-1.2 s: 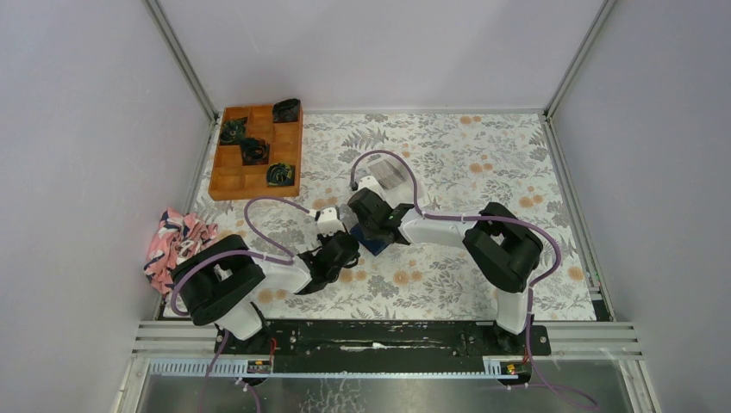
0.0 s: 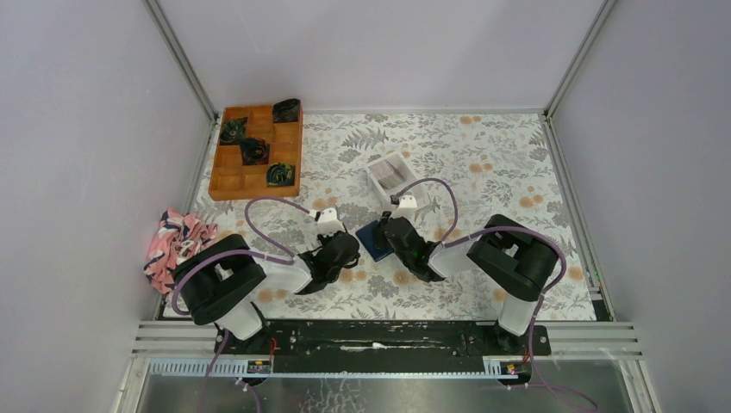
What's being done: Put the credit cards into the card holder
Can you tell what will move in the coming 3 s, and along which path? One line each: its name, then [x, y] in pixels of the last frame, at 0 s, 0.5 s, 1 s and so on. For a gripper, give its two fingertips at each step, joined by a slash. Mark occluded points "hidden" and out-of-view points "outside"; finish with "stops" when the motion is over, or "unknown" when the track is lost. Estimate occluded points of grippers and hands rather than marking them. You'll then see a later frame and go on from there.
robot's right gripper: [375, 231]/[376, 231] [370, 230]/[371, 230] [367, 227]/[371, 227] [375, 223]/[383, 221] [400, 231]/[402, 230] [402, 239]/[402, 239] [402, 239]/[407, 238]

